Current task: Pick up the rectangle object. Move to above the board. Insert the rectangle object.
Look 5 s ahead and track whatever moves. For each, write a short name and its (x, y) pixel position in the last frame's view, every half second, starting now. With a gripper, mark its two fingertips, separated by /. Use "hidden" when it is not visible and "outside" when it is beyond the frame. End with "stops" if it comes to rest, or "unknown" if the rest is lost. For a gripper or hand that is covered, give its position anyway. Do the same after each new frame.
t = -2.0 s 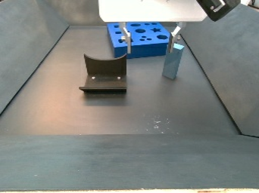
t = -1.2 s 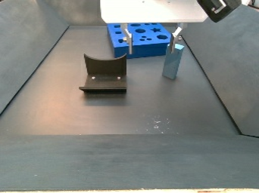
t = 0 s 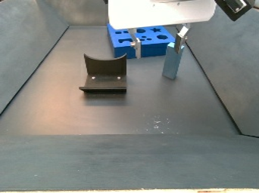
robot gripper: (138, 58)/(177, 53) (151, 60)/(185, 55) (156, 62)/(189, 57) (165, 65)/(198, 59) (175, 67)/(207, 62) (178, 68)/(207, 61) (180, 69)/(208, 61) (182, 69)/(205, 59) (180, 69)/(200, 58) (170, 67)/(192, 56) (167, 67)/(188, 56)

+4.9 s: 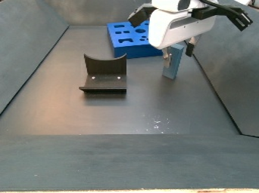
light blue rectangular block: (173, 61) (173, 61) (173, 61) (174, 61) (176, 60) (177, 60) (176, 58) (178, 48) (183, 34) (187, 20) (192, 6)
robot gripper: (167, 67)/(189, 56) (167, 68)/(188, 57) (167, 71)/(187, 59) (168, 72)/(186, 62) (171, 68)/(182, 62) (173, 66)/(181, 62) (172, 64)/(180, 60) (174, 55)/(182, 51) outside outside outside

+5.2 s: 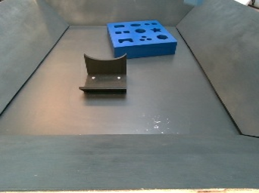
light blue rectangular block: (194, 1) hidden hidden hidden hidden (145, 8) (142, 6) (137, 5) (135, 4) stops
robot gripper: outside outside outside outside outside (149, 8)/(140, 7) (146, 7)/(137, 5) (140, 5)/(132, 3) (137, 4)/(129, 2) stops

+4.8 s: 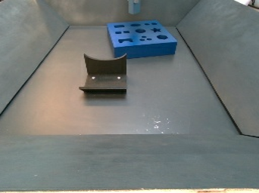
light blue rectangular block: (134, 4) (136, 4) (136, 7) (133, 7) (127, 7) (123, 7) (118, 6) (120, 6) (122, 8) (121, 14) (119, 15)
robot gripper: (136, 3)/(130, 1) (136, 4)/(132, 2) (136, 9)/(134, 6) (133, 8)/(132, 6) (126, 8)/(126, 6) (121, 8)/(122, 6) (116, 7)/(118, 5) (118, 8)/(119, 6) (120, 10)/(121, 8) (120, 17)/(120, 14) (117, 18)/(118, 15)

